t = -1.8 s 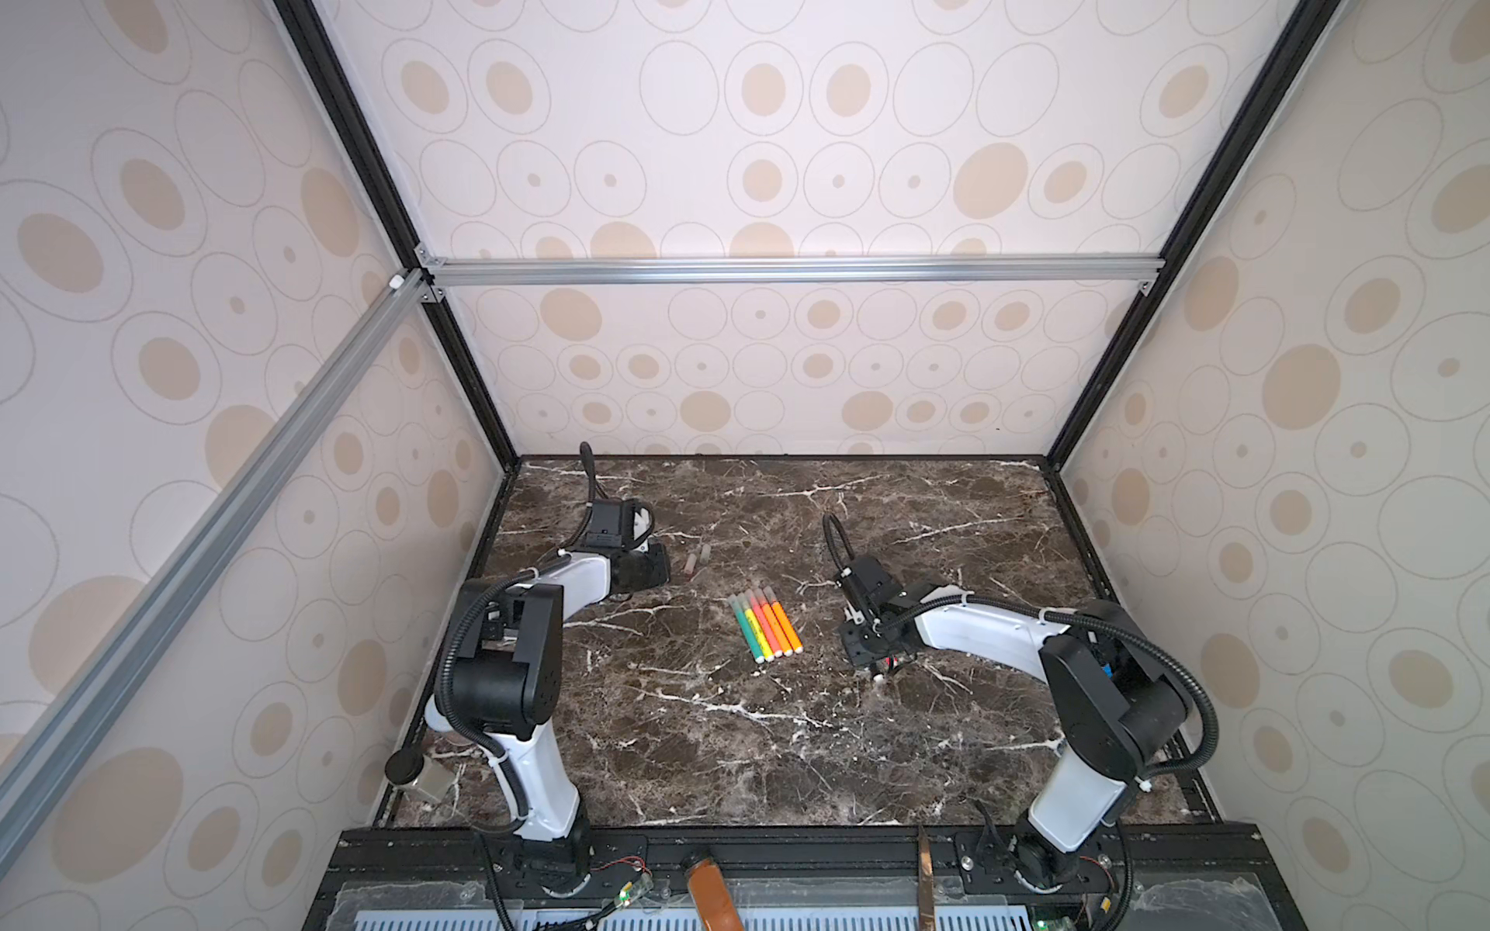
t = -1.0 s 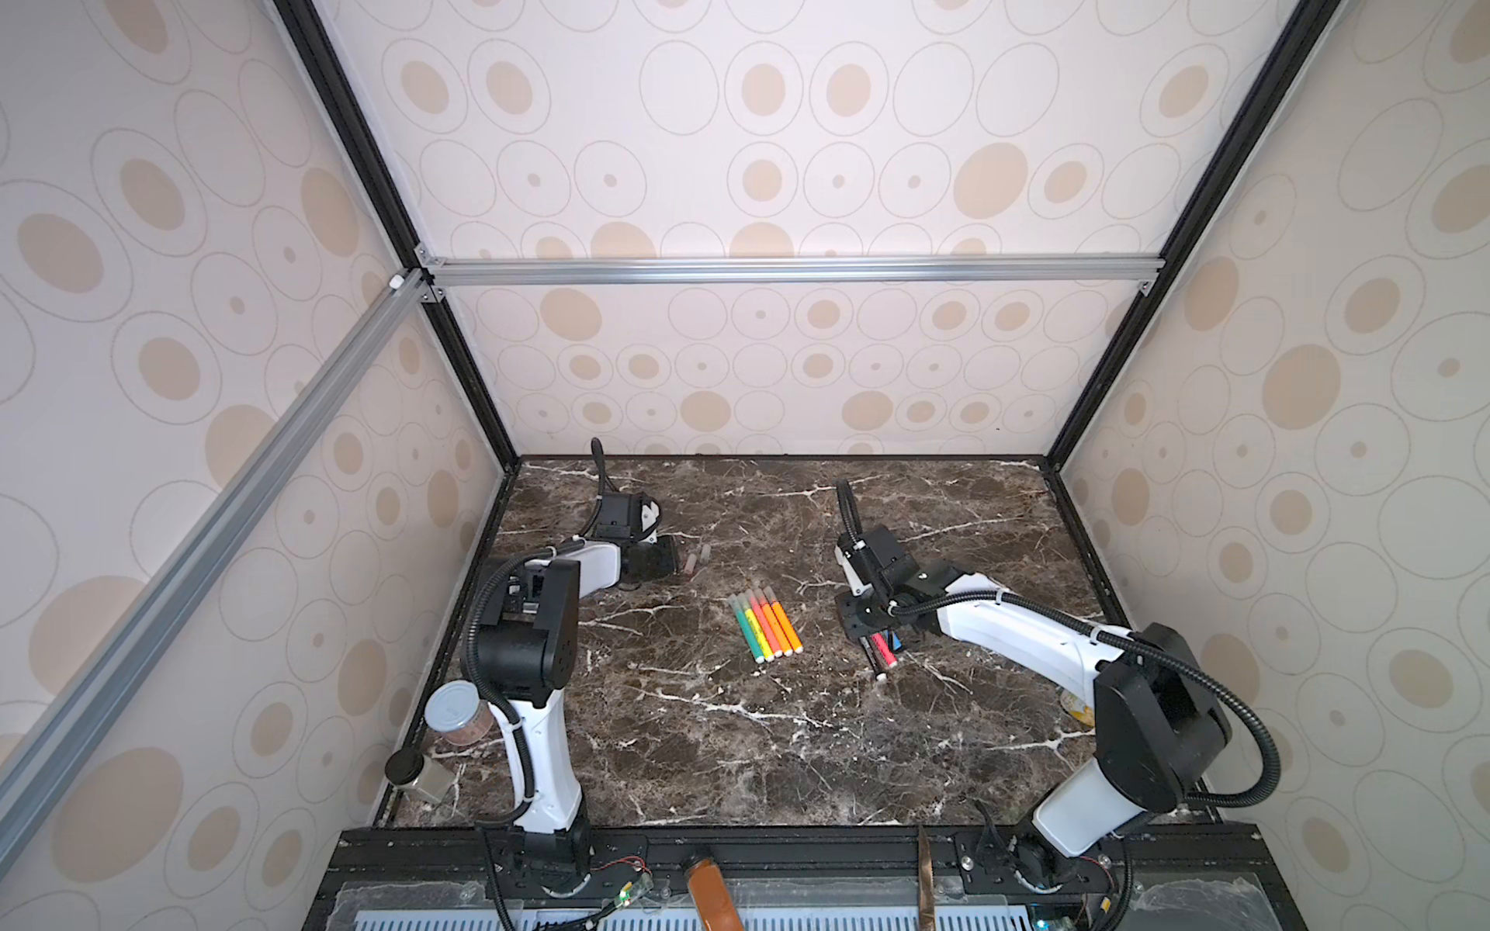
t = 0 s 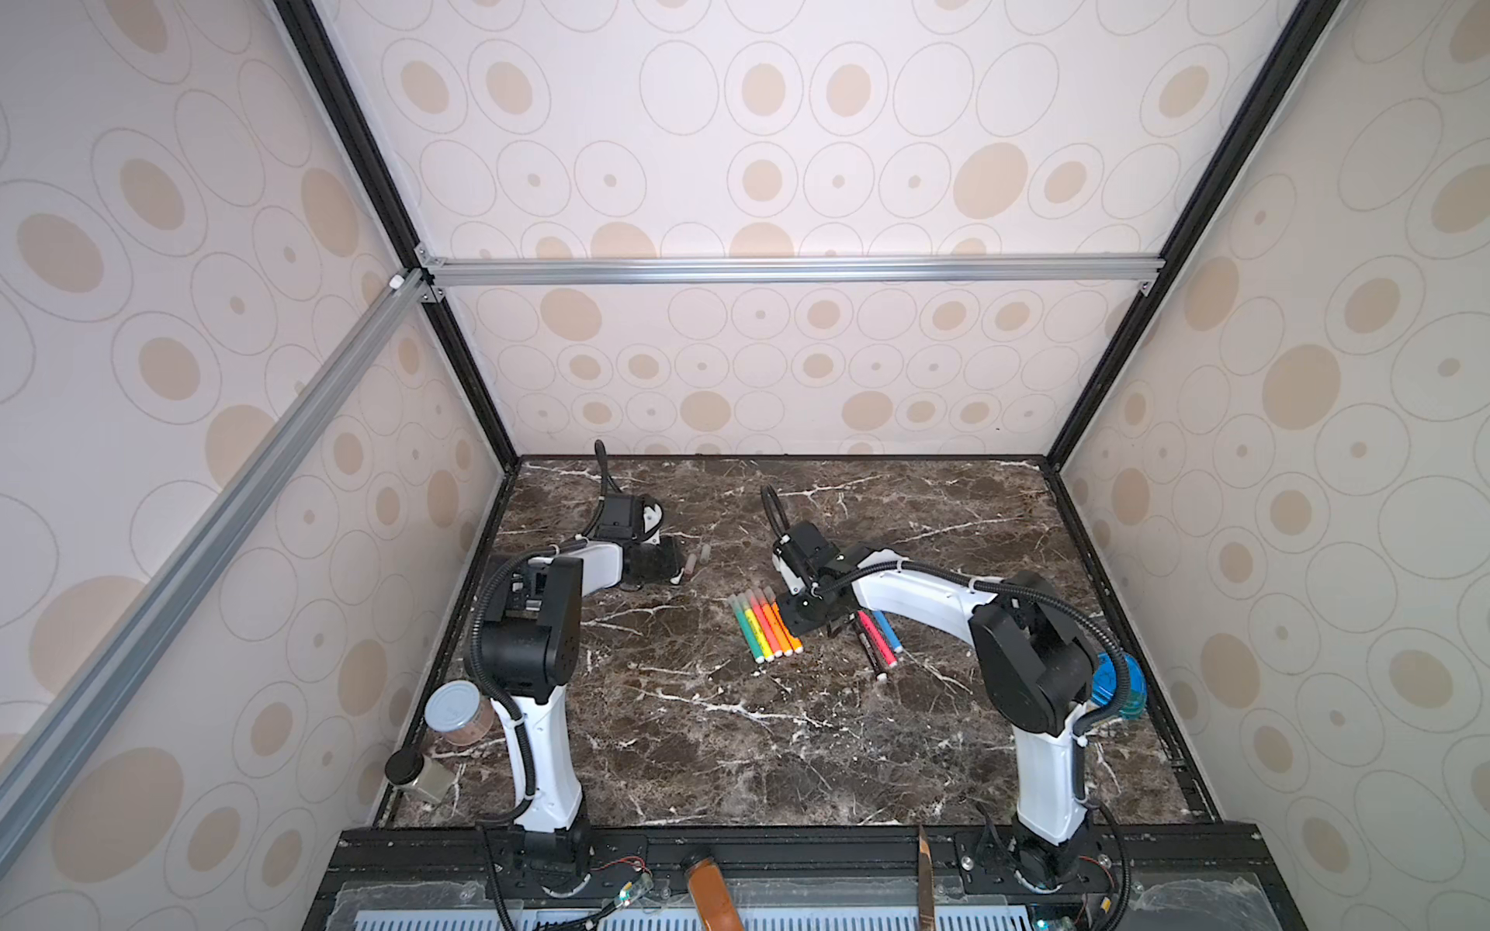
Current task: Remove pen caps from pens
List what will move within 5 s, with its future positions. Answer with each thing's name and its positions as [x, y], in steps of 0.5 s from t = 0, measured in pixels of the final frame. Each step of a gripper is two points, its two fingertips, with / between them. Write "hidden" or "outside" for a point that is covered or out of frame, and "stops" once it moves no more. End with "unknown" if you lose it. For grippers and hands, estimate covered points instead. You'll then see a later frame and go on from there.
orange highlighter: [785, 624] [787, 624] [791, 621] [809, 603] [809, 598] [810, 596] [812, 594] [816, 592] [821, 600] [838, 634] [845, 649]
translucent orange pen cap: [768, 594] [768, 594] [773, 591] [791, 573] [792, 567] [795, 563] [798, 559] [803, 555] [806, 537] [807, 472] [776, 462]
robot's left gripper: [676, 563]/[686, 561] [675, 551]/[687, 548] [663, 499]/[681, 496] [744, 555]/[758, 554] [778, 562]/[791, 560] [796, 558]/[803, 557] [807, 555]/[811, 554] [813, 552]/[817, 552] [812, 551]/[817, 550] [834, 532]/[839, 531] [782, 369]/[788, 368]
robot's right gripper: [785, 624]/[804, 616] [784, 633]/[802, 625] [792, 628]/[798, 626] [815, 610]/[821, 607] [809, 611]/[815, 608] [806, 604]/[812, 601] [802, 605]/[817, 598] [800, 600]/[812, 595] [804, 598]/[811, 596] [829, 590]/[837, 588] [844, 672]/[851, 669]

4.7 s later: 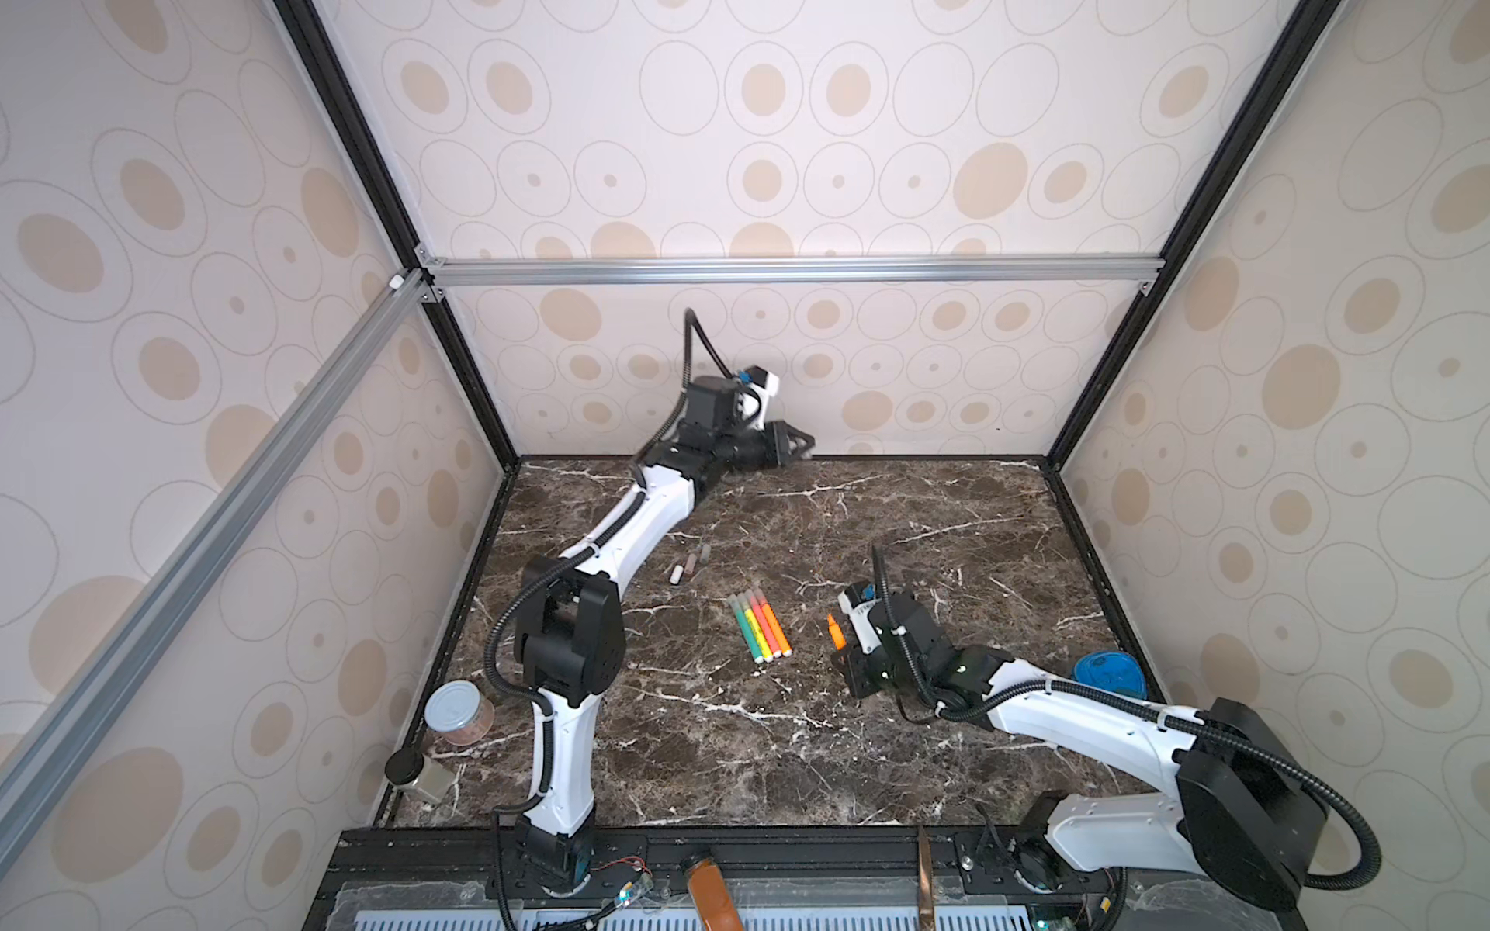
translucent orange pen cap: [808, 442] [748, 479] [688, 516] [656, 542] [656, 552] [656, 561] [660, 576] stops
robot's left gripper: [808, 443]/[813, 442] [770, 407]/[776, 407] [667, 507]/[674, 506] [647, 537]/[655, 535] [643, 540]/[650, 539] [642, 559]/[649, 557] [651, 582]/[658, 581] [656, 584]/[667, 583] [657, 581]/[669, 579] [649, 537]/[663, 536] [689, 542]/[701, 540]
robot's right gripper: [835, 655]/[843, 653] [842, 652]/[850, 649] [836, 653]/[844, 650] [843, 659]/[858, 653] [854, 657]/[861, 654] [851, 654]/[869, 648] [832, 629]/[851, 622] [793, 626]/[814, 619] [774, 628]/[794, 620] [772, 633]/[789, 626] [793, 633]/[800, 631]

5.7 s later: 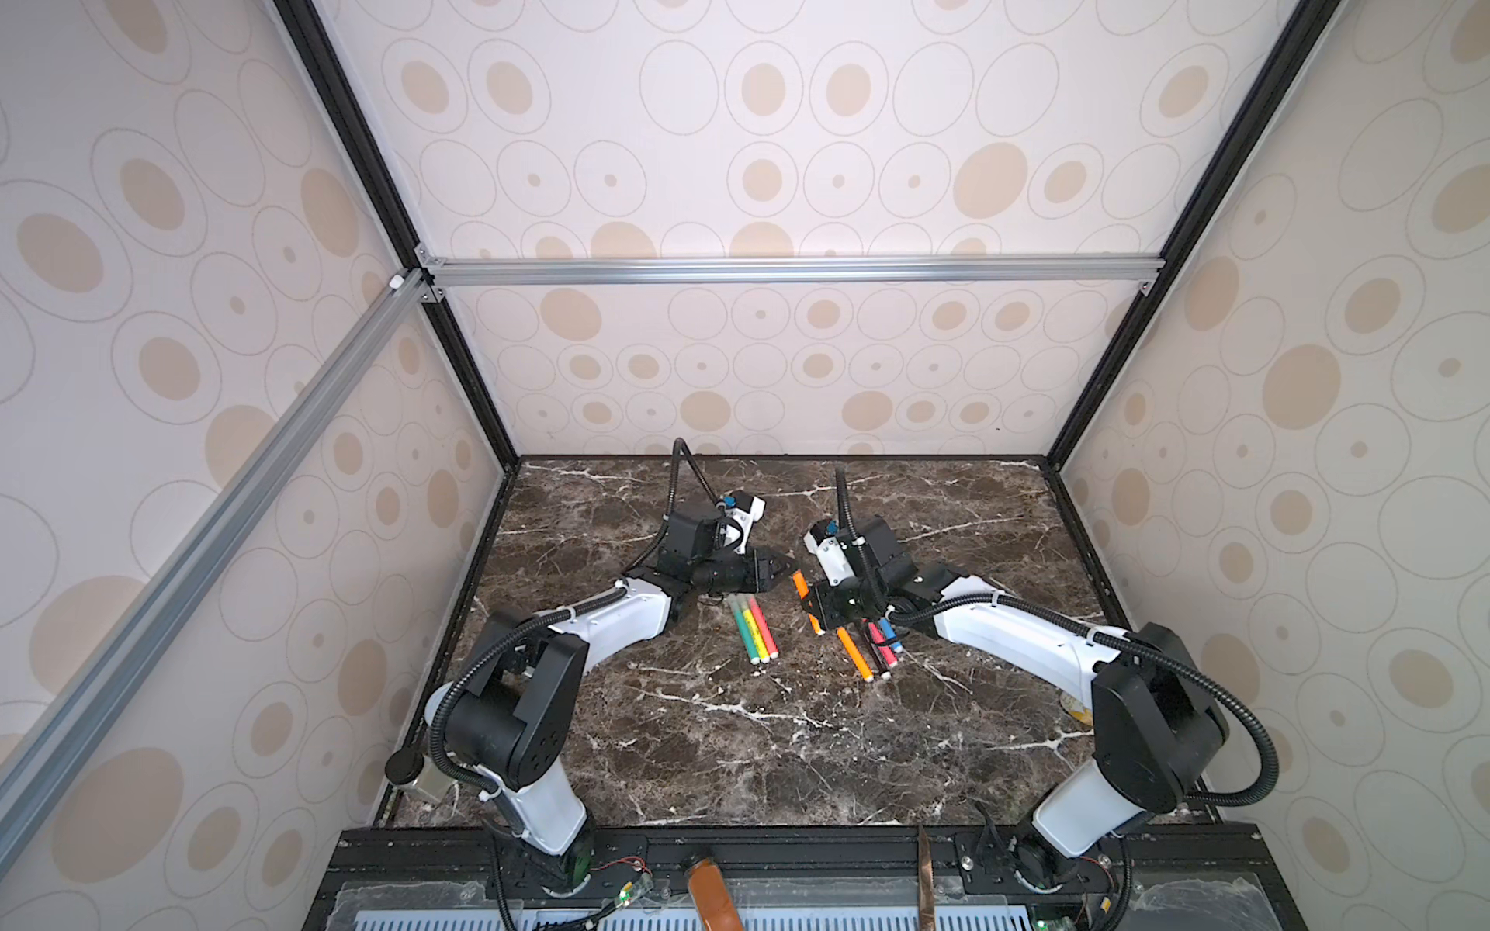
robot's left gripper: [788, 566]/[797, 566] [795, 560]/[805, 560] [799, 555]/[811, 555] [803, 553]/[810, 552] [806, 550]/[814, 549] stops

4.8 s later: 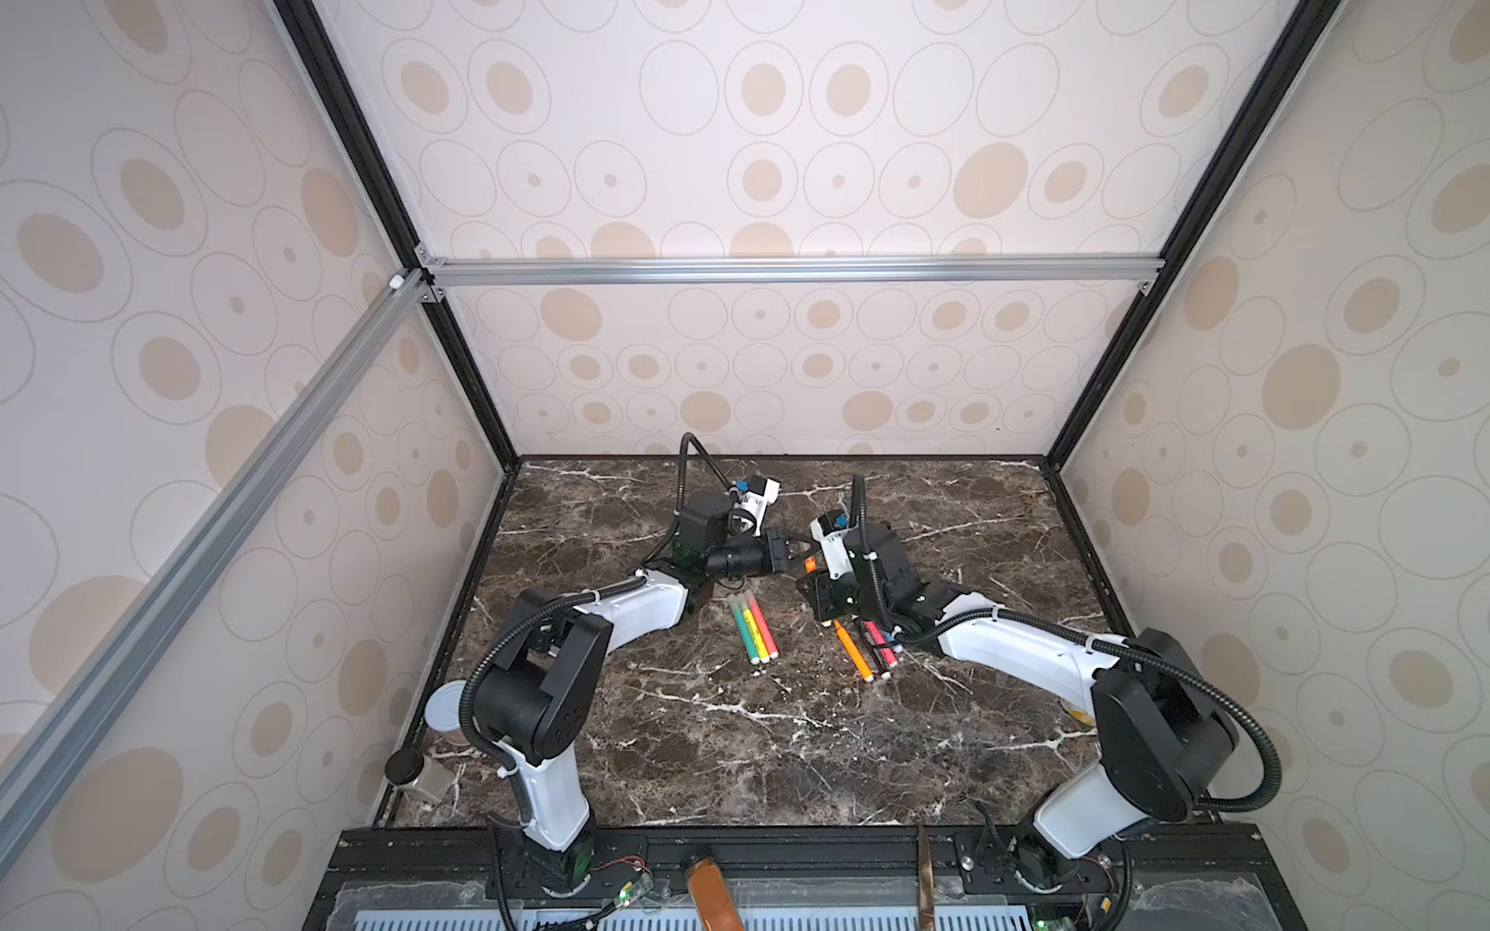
orange highlighter: [817, 589] [821, 591] [838, 603] [846, 641] [837, 641] [842, 651] [847, 658] stops
translucent orange pen cap: [805, 552] [810, 552] [804, 517] [730, 449] [670, 508] [648, 552] [645, 568] [646, 586] stops
robot's left gripper: [817, 548]/[821, 547] [813, 550]/[818, 549] [831, 536]/[835, 535] [748, 436]/[754, 434] [660, 503]/[667, 502] [642, 557]/[649, 555] [636, 564]/[644, 561] [636, 588]/[643, 585] [640, 606]/[647, 603] [642, 596]/[649, 594] [642, 591]/[654, 587]
robot's right gripper: [799, 583]/[808, 581] [802, 590]/[809, 588] [825, 592]/[832, 590] [838, 648]/[845, 645] [823, 646]/[831, 644] [830, 658]/[839, 655] [838, 658]/[850, 653] [840, 648]/[854, 641] [834, 620]/[851, 613] stops

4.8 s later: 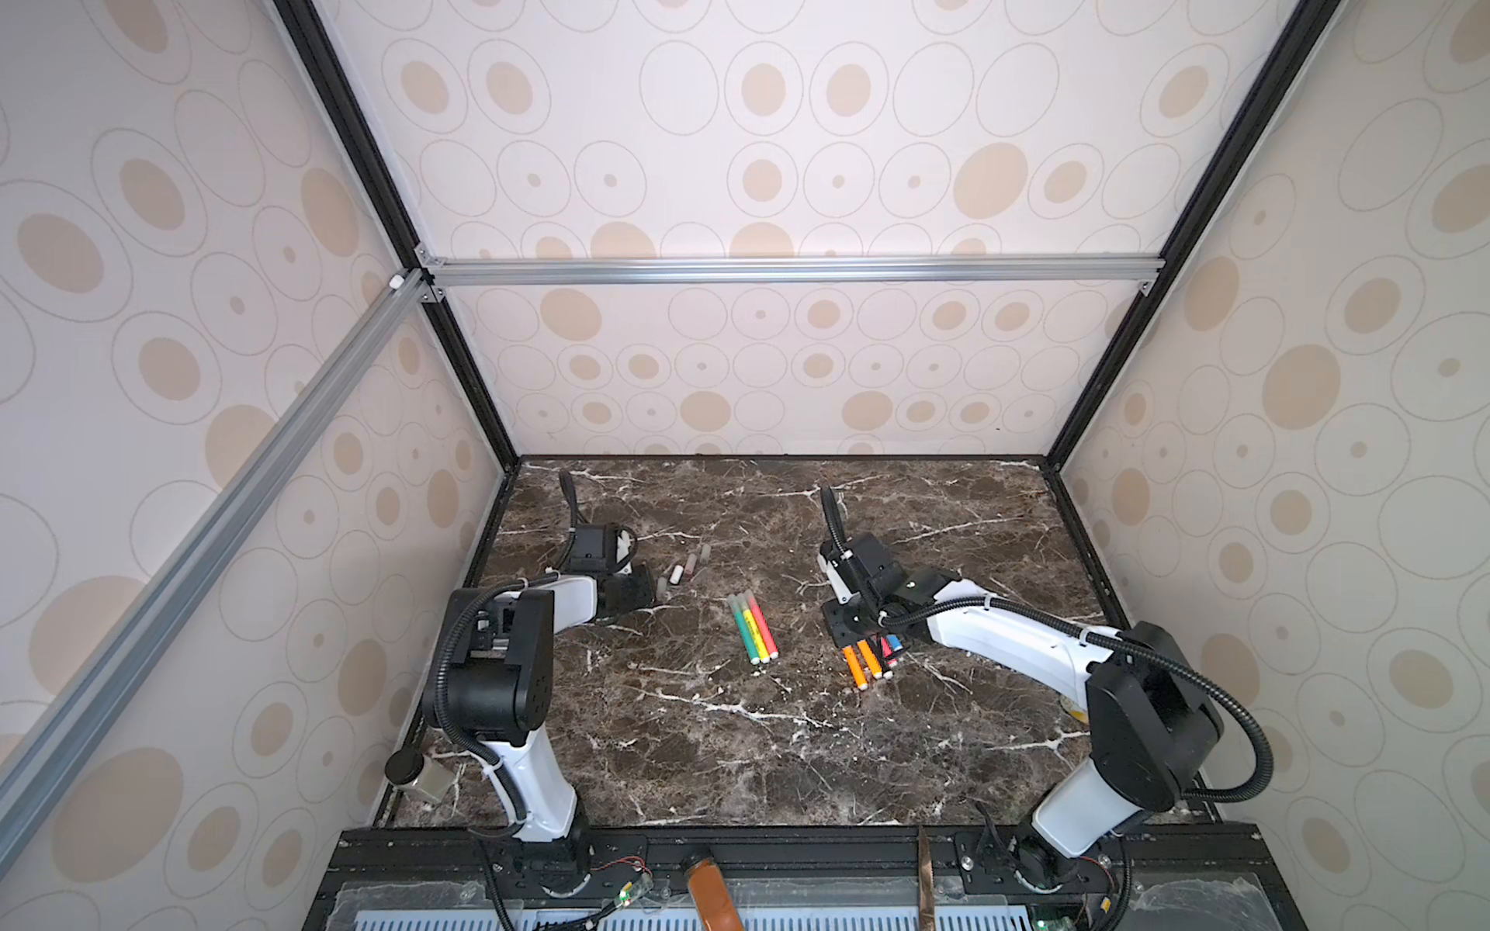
pink highlighter: [764, 628] [764, 628] [764, 628] [764, 628] [765, 625] [781, 625] [792, 615] [796, 596] stops
translucent pink pen cap: [747, 598] [747, 598] [747, 598] [747, 598] [749, 596] [763, 596] [773, 584] [778, 563] [781, 560] stops
robot's left gripper: [643, 593]/[653, 589] [641, 589]/[655, 585] [634, 543]/[650, 538] [638, 544]/[655, 540] [640, 544]/[657, 539] [650, 545]/[666, 540] [726, 574]/[740, 572] [764, 567]/[777, 565] [778, 563]/[791, 560] [791, 557]/[796, 556] [795, 551]/[800, 550]
robot's right gripper: [828, 623]/[845, 617] [808, 619]/[826, 612] [769, 622]/[786, 614] [760, 630]/[778, 622] [758, 633]/[774, 626] [769, 629]/[775, 626] [803, 608]/[810, 605] [793, 602]/[800, 599] stops

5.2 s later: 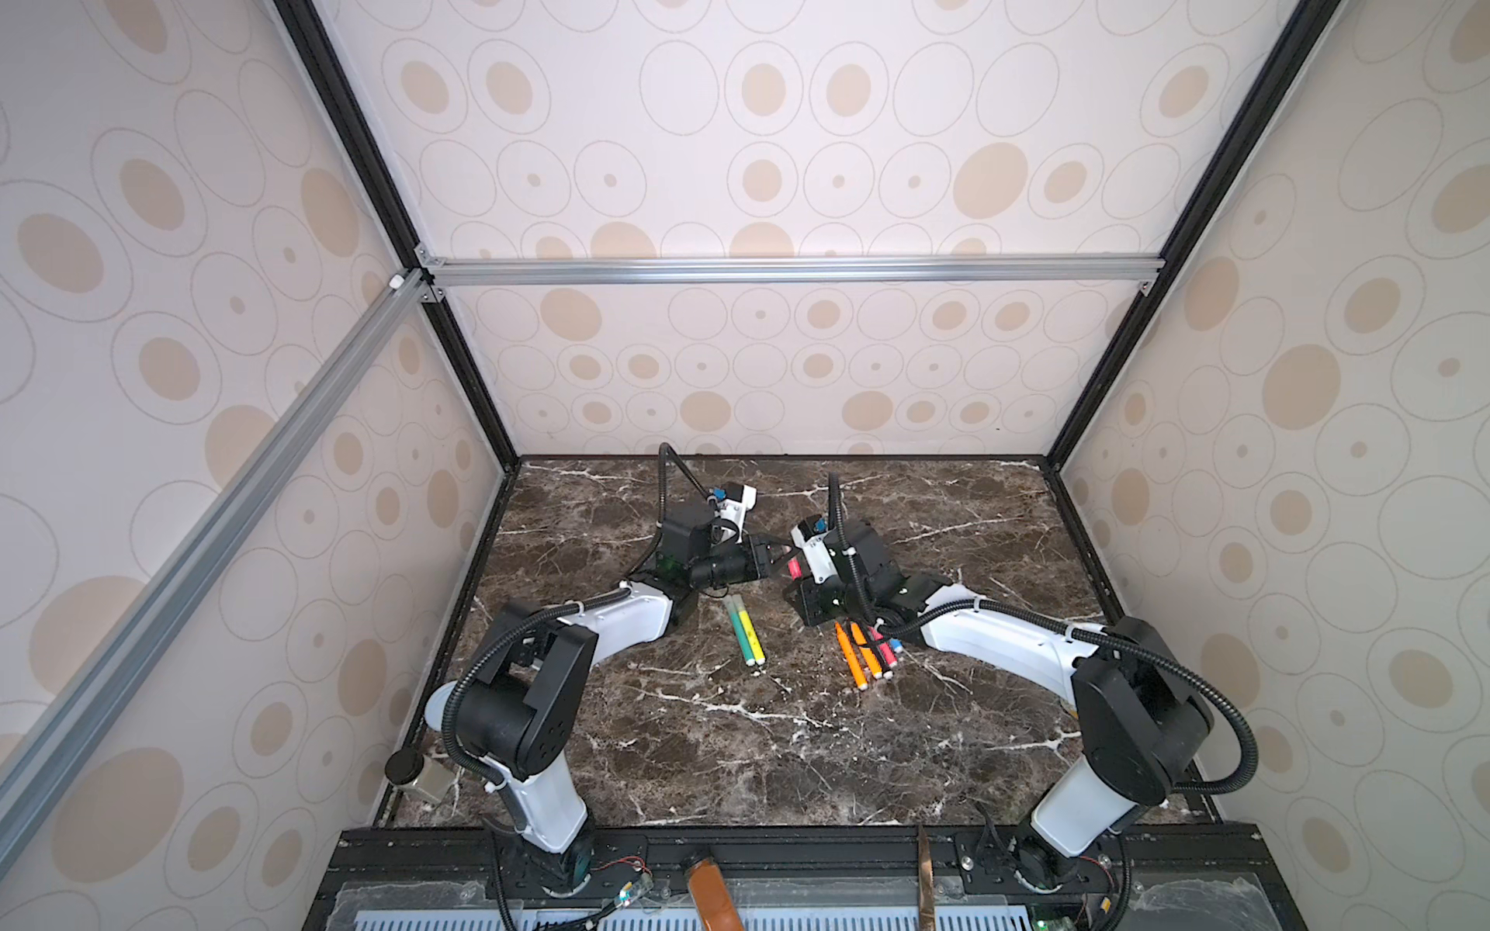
pink highlighter: [801, 589] [801, 589] [815, 585] [825, 608] [827, 657] [830, 655] [837, 662] stops
translucent pink pen cap: [789, 552] [789, 552] [803, 546] [799, 503] [747, 451] [682, 515] [651, 575] [645, 590] stops
robot's left gripper: [795, 550]/[800, 549] [796, 548]/[800, 547] [808, 538]/[813, 537] [817, 531]/[822, 529] [768, 439]/[774, 438] [669, 502]/[676, 501] [641, 581]/[649, 580] [635, 579]/[642, 578] [630, 609]/[638, 607] [627, 612]/[634, 611] [635, 602]/[643, 600]
robot's right gripper: [783, 594]/[796, 589] [786, 590]/[793, 587] [803, 588]/[811, 586] [817, 590]/[825, 587] [824, 670]/[831, 666] [821, 662]/[829, 659] [834, 668]/[842, 665] [833, 666]/[846, 662] [830, 648]/[850, 639] [811, 613]/[831, 603] [815, 616]/[835, 607]

